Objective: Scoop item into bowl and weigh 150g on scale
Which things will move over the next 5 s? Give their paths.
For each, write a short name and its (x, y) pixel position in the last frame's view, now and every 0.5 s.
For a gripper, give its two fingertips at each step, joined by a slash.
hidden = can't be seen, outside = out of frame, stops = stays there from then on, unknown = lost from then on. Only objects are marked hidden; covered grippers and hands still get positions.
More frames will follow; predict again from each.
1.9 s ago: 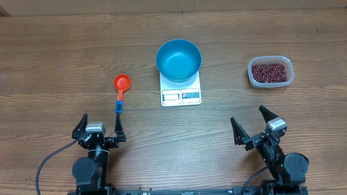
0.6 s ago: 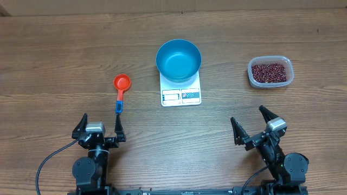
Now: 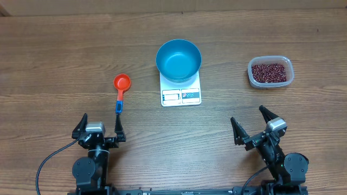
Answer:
robot's left gripper: (88, 115)/(117, 114) (88, 115)/(117, 114) (91, 114)/(121, 115) (87, 113)/(119, 115) (88, 103)/(119, 105) (89, 104)/(119, 107) (91, 106)/(121, 108) stops

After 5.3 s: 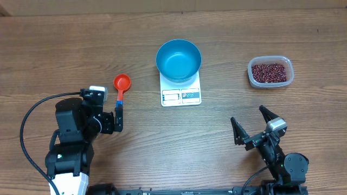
robot's left gripper: (92, 104)/(121, 108) (93, 105)/(122, 108) (93, 86)/(121, 88) (99, 81)/(125, 82) (97, 76)/(122, 77) (98, 80)/(122, 82) (95, 76)/(120, 78) (97, 77)/(121, 81) (102, 76)/(125, 81) (102, 76)/(125, 81) (111, 78)/(116, 79)

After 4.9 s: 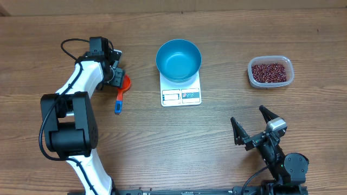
orange scoop with blue handle: (121, 91) (121, 89) (119, 85) (118, 86) (118, 88) (118, 87) (135, 83) (164, 78) (193, 80) (200, 82) (202, 82)
robot's left gripper: (107, 77)/(120, 80) (113, 80)/(114, 80) (107, 72)/(107, 72) (103, 92)/(103, 91) (104, 93)/(104, 93) (104, 93)/(104, 93) (106, 92)/(106, 92) (149, 83)/(149, 82) (181, 89)/(181, 89) (185, 86)/(185, 86) (189, 88)/(189, 88)
robot's right gripper: (234, 118)/(260, 107) (234, 118)/(260, 107) (234, 118)/(260, 107) (234, 118)/(260, 107) (233, 121)/(258, 111) (236, 125)/(261, 116) (223, 100)/(233, 94) (213, 84)/(219, 88) (207, 84)/(214, 88) (210, 84)/(214, 86) (210, 84)/(213, 86)

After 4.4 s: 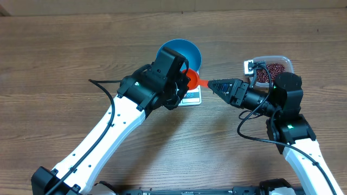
orange scoop with blue handle: (200, 82) (202, 82) (204, 83) (206, 83) (207, 84) (207, 87) (224, 104) (251, 92) (248, 92) stops
robot's left gripper: (185, 87)/(185, 87) (189, 88)/(189, 88) (190, 89)/(190, 89) (191, 91)/(191, 90) (192, 92)/(192, 92) (185, 104)/(197, 77) (167, 92)/(187, 72) (173, 88)/(174, 88) (172, 81)/(172, 81) (186, 95)/(186, 95) (187, 90)/(187, 90)
robot's right gripper: (210, 84)/(214, 86) (210, 84)/(214, 86) (211, 83)/(214, 85) (212, 82)/(215, 83) (214, 82)/(214, 82) (214, 84)/(214, 84) (226, 101)/(226, 101) (252, 88)/(252, 88) (250, 88)/(250, 88) stops

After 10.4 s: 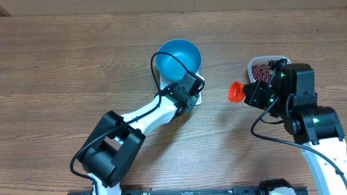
robot's left gripper: (184, 94)/(184, 94) (185, 94)/(185, 94) (185, 94)/(185, 94) (185, 94)/(185, 94) (185, 94)/(186, 94) (184, 96)/(184, 96) (176, 96)/(183, 100) (152, 93)/(177, 106) (138, 96)/(165, 109) (141, 99)/(166, 114) (139, 88)/(166, 103)

